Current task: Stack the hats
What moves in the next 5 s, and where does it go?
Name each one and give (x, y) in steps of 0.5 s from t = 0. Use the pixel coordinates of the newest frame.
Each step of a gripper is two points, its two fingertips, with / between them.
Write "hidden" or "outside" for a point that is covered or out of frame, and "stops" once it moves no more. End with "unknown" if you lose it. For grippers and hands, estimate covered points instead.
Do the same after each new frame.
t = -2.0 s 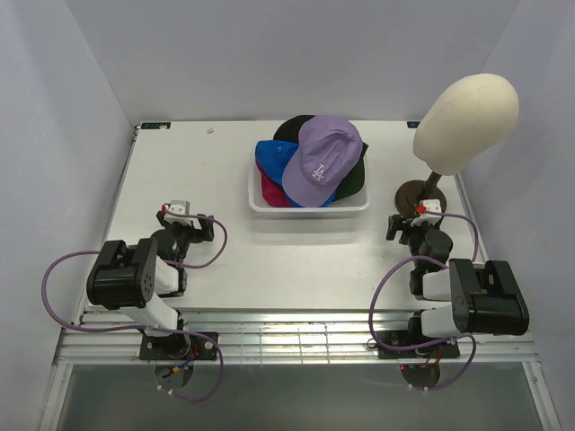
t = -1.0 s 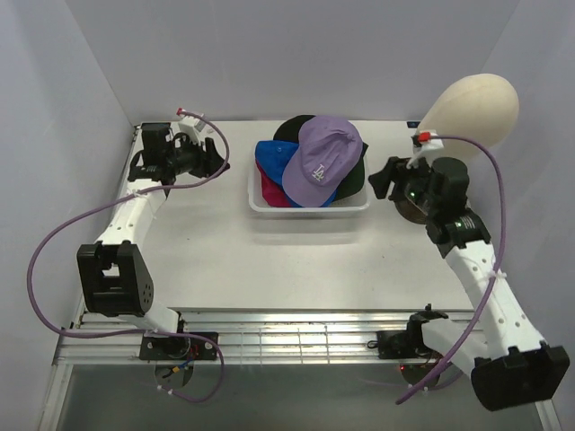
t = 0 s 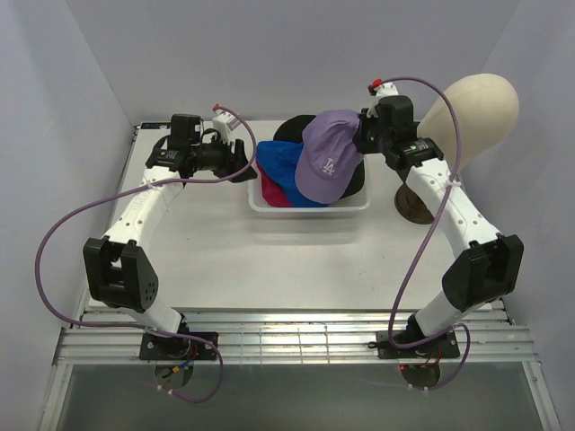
purple LA cap: (329, 155) (399, 82) (425, 61) (423, 75) (418, 83) (411, 87) (390, 113) (309, 83) (320, 90) (305, 92) (323, 106)
robot's left gripper: (246, 170)/(257, 175) (247, 170)/(259, 176) (249, 171)/(260, 177) (330, 142)/(339, 160) (370, 130)/(379, 148) (384, 125)/(385, 133) (374, 144)/(374, 144) (302, 104)/(302, 103) (307, 106)/(307, 105) (306, 102)/(306, 101) (309, 113)/(311, 103)
robot's right gripper: (355, 138)/(355, 138) (416, 51)/(416, 51) (503, 61)/(503, 61) (465, 63)/(465, 63) (444, 65)/(444, 65) (445, 66)/(446, 66) (404, 84)/(446, 82) (360, 156)/(381, 136) (325, 138)/(347, 121) (336, 118)/(336, 118) (356, 114)/(356, 114)

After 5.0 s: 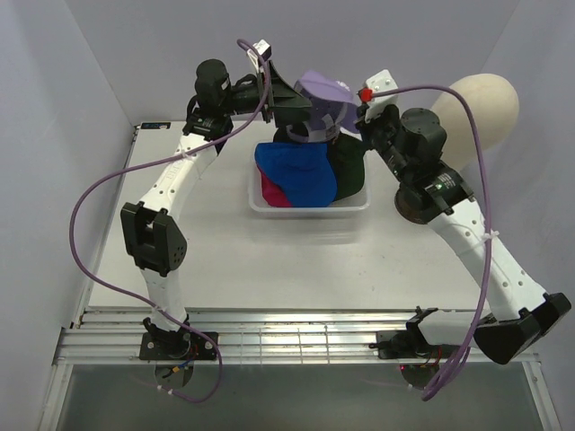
purple LA cap: (323, 106) (440, 25) (499, 65) (510, 74) (490, 70) (479, 95) (472, 110) stops
robot's left gripper: (309, 115)/(310, 103) (287, 109)/(298, 108) (285, 122)/(297, 121) (285, 122)/(296, 121) (285, 123)/(296, 123) (285, 125)/(296, 124) (286, 128)/(296, 127) (286, 132)/(296, 131) (285, 135)/(295, 133) (235, 126)/(249, 124) (255, 157)/(273, 170)
robot's right gripper: (360, 110)/(361, 110) (449, 48)/(450, 48) (504, 68)/(504, 68) (479, 93)/(479, 93) (459, 79)/(459, 79) (449, 117)/(449, 117) (433, 128)/(433, 128) (428, 128)/(428, 127) (419, 133)/(438, 111) (297, 141)/(313, 111) (298, 175)/(316, 155)

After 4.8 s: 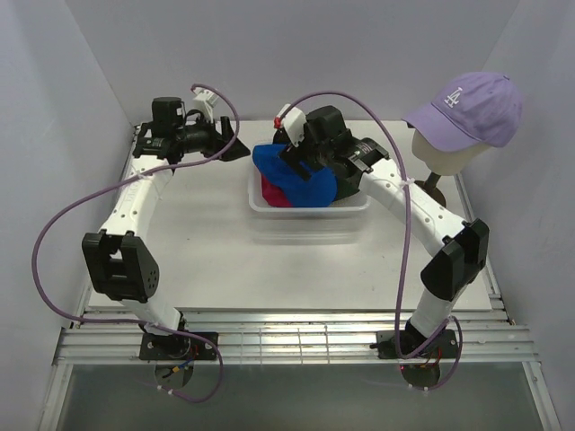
blue cap: (297, 171) (298, 171) (297, 160) (294, 120) (297, 107) (295, 105) (297, 114) (299, 123) (295, 139) (288, 153) (396, 68)
robot's left gripper: (236, 148)/(251, 153) (274, 155)/(285, 167) (276, 148)/(276, 148) (275, 85)/(275, 85) (269, 64)/(269, 64) (273, 64)/(273, 64) (276, 67)/(276, 67) (279, 77)/(279, 77) (216, 87)/(245, 96) (173, 65)/(210, 78) (186, 77)/(220, 89)
robot's right gripper: (295, 167)/(313, 144) (308, 191)/(327, 172) (316, 198)/(334, 176) (328, 195)/(342, 167) (298, 181)/(299, 172) (292, 173)/(294, 168) (290, 148)/(292, 143) (285, 148)/(285, 147) (286, 145)/(286, 144) (296, 125)/(297, 125) (378, 28)/(378, 27)

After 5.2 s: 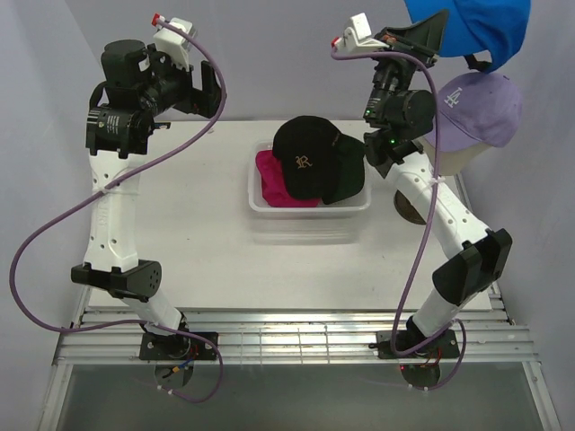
blue cap: (474, 22) (536, 52) (509, 70) (486, 87) (477, 96) (470, 101) (470, 101) (470, 101) (467, 105) stops
robot's left gripper: (192, 81)/(225, 93) (201, 88)/(231, 100) (203, 90)/(233, 103) (204, 91)/(233, 103) (206, 95)/(235, 107) (205, 95)/(235, 108) (207, 97)/(235, 109) (207, 99)/(236, 111) (208, 101)/(237, 113) (214, 108)/(240, 120) (262, 113)/(277, 126)
robot's right gripper: (443, 9)/(444, 9) (518, 45)/(518, 45) (465, 61)/(466, 61) (447, 88)/(448, 88) (432, 98)/(432, 97) (426, 106)/(426, 106) (424, 114)/(434, 100) (405, 113)/(431, 89) (379, 104)/(416, 76) (448, 88)/(488, 81) (399, 89)/(425, 76)

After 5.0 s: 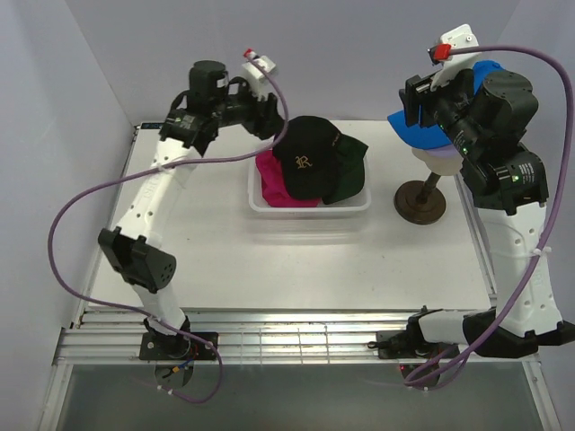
robot's left gripper: (272, 110)/(286, 124) (374, 99)/(378, 116) (384, 104)/(386, 115) (385, 107)/(387, 118) (383, 113)/(386, 125) (392, 117)/(393, 122) (391, 115)/(392, 116) (393, 111)/(393, 113) (394, 113)/(394, 114) (395, 115)/(396, 117) (398, 118)/(399, 119)
robot's right gripper: (401, 90)/(427, 78) (474, 149)/(515, 144) (490, 153)/(534, 150) (487, 154)/(531, 150) (482, 156)/(525, 151) (478, 156)/(521, 150) (477, 157)/(519, 151) (475, 158)/(516, 151) (472, 159)/(512, 152) stops

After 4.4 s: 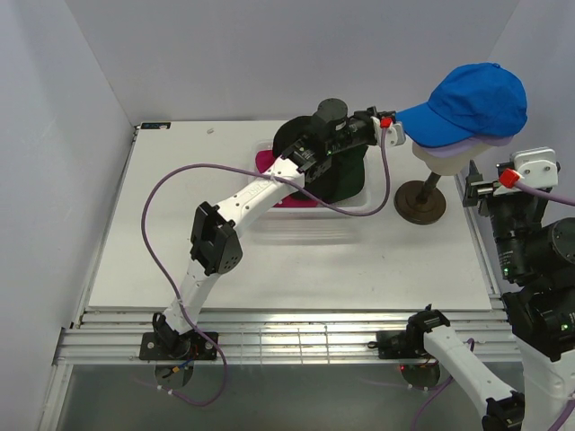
robot's left gripper: (395, 115)/(395, 116) (399, 118)/(399, 119) (398, 117)/(398, 119) (400, 122)/(401, 123) (402, 124)/(404, 137) (399, 128)/(401, 149) (386, 130)/(389, 154) (372, 132)/(376, 157) (370, 135)/(374, 160) (297, 121)/(312, 144) (284, 124)/(301, 143)
robot's right gripper: (471, 158)/(511, 151) (472, 155)/(512, 150) (468, 155)/(505, 151) (468, 157)/(504, 153) (467, 156)/(504, 153) (463, 154)/(499, 151) (467, 116)/(502, 114) (489, 135)/(521, 135) (491, 147)/(522, 149) (493, 139)/(531, 142) (472, 137)/(507, 136)

